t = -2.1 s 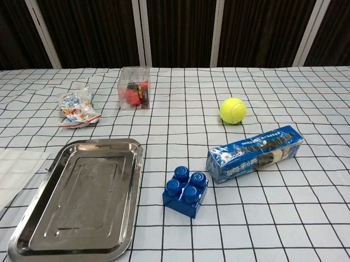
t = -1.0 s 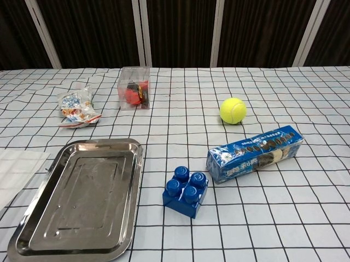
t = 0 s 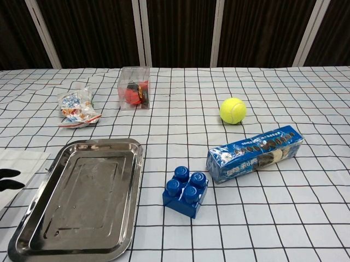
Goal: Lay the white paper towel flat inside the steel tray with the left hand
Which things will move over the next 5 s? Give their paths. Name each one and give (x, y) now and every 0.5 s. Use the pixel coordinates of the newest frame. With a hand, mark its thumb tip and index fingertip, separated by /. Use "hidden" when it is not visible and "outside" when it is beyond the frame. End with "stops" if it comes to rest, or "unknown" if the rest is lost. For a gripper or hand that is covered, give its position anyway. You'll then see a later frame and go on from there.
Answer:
white paper towel: (11, 176) (11, 176) (11, 175) (11, 175) (10, 173) (14, 169) (24, 146) (57, 144) (78, 166) (68, 186) (65, 195)
left robot hand: (0, 216)/(25, 186) (0, 219)/(23, 191) (0, 218)/(9, 195) (0, 216)/(19, 196) (0, 204)/(3, 194) (0, 195)/(0, 189) (0, 152)/(0, 147) (14, 128)/(17, 125) (26, 169)/(30, 166) (16, 213)/(27, 199) (7, 227)/(59, 152)

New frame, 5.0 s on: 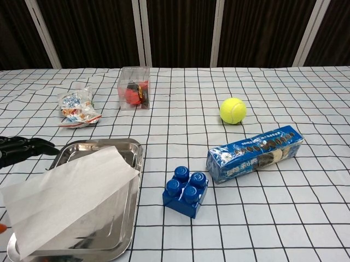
white paper towel: (65, 195) (65, 195) (65, 195) (69, 198) (73, 203) (70, 204) (72, 202) stops
left robot hand: (7, 227)/(59, 152) (10, 189)/(68, 162) (20, 192)/(78, 181) (34, 210)/(90, 198) (37, 224)/(92, 206) (33, 228)/(85, 203) (40, 227)/(86, 197) (57, 226)/(97, 194) (66, 222)/(106, 185) (45, 211)/(95, 184) (36, 213)/(94, 198)

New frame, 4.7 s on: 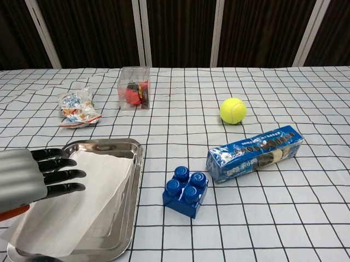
white paper towel: (73, 200) (73, 200) (74, 202) (77, 200) (81, 199) (83, 201) (75, 203) (66, 203) (75, 202) (85, 200) (86, 200)
left robot hand: (30, 206)/(85, 188) (41, 217)/(99, 204) (32, 229)/(91, 217) (42, 236)/(99, 219) (50, 240)/(106, 218) (58, 245)/(111, 218) (56, 248)/(108, 216) (49, 247)/(99, 213) (67, 242)/(111, 207) (85, 239)/(123, 201) (84, 238)/(124, 199)

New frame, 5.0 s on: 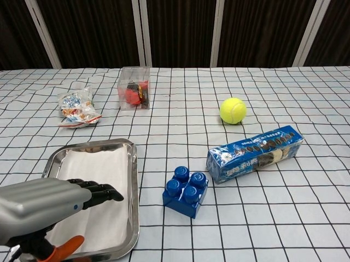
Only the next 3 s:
white paper towel: (86, 200) (86, 200) (86, 200) (86, 200) (90, 204) (92, 206) (90, 203)
left robot hand: (84, 238)/(124, 199) (60, 229)/(103, 188) (40, 212)/(79, 177) (42, 212)/(80, 179) (41, 219)/(80, 183) (41, 214)/(80, 179) (45, 211)/(83, 177)

